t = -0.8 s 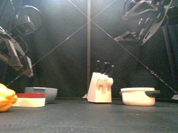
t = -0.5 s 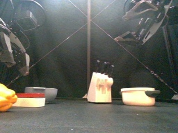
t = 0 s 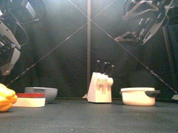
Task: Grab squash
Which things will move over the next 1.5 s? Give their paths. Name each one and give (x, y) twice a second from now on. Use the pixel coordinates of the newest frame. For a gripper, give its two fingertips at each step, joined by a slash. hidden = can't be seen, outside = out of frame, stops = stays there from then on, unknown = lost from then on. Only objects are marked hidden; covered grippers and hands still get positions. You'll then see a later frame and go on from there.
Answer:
left gripper: (6, 75)/(0, 66) (18, 76)/(1, 68) (16, 83)/(0, 78) (9, 93)/(0, 92)

